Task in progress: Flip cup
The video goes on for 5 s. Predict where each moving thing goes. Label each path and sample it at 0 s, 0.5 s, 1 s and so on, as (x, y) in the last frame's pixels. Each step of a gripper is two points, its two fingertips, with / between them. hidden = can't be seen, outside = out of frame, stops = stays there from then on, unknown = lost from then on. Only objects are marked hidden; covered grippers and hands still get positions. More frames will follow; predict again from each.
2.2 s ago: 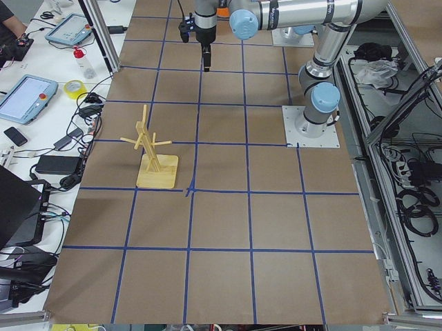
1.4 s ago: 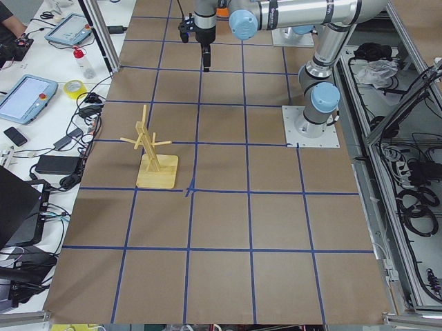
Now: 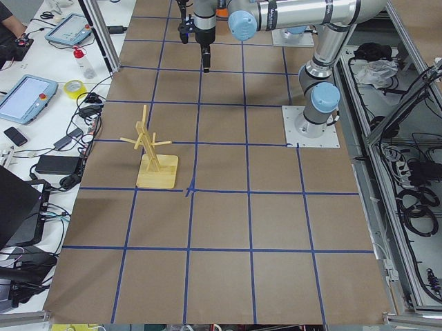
light blue cup: (192, 26) (192, 26) (192, 26) (192, 26) (192, 26) (191, 32) (190, 40) (190, 47) (193, 57) (196, 66) (197, 72)
left gripper: (184, 22)/(184, 18) (188, 26)/(188, 21) (190, 27)/(190, 22) (190, 27)/(190, 23) (191, 28)/(191, 23) (190, 32)/(193, 30) (188, 38)/(195, 38) (187, 44)/(196, 46) (189, 52)/(199, 54) (190, 61)/(202, 62) (192, 66)/(204, 67)

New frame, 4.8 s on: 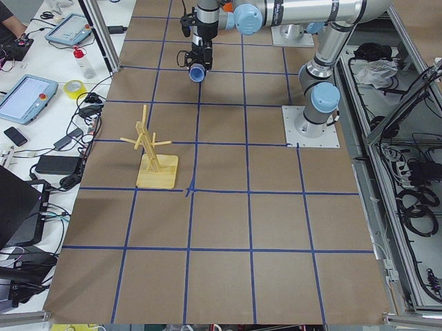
light blue cup: (198, 72) (196, 74) (196, 74) (196, 74) (196, 74) (196, 74) (196, 74) (196, 74) (193, 73) (190, 71) (178, 78)
right gripper: (208, 68)/(208, 63) (209, 68)/(209, 63) (208, 69)/(208, 65) (207, 70)/(207, 66) (199, 75)/(199, 71) (194, 79)/(194, 75) (194, 80)/(195, 76) (195, 81)/(195, 77) (192, 79)/(192, 76) (189, 76)/(189, 74) (177, 78)/(177, 76)

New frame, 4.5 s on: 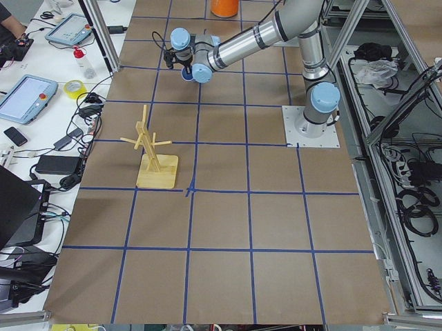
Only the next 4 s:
light blue cup: (189, 71) (177, 79) (167, 87) (167, 101) (168, 113) stops
right gripper: (189, 76)/(189, 74) (176, 78)/(176, 76) (165, 82)/(165, 80) (166, 96)/(166, 94) (167, 107)/(167, 105) (170, 98)/(170, 95) (177, 86)/(177, 81) (192, 68)/(192, 63) (202, 60)/(202, 56)

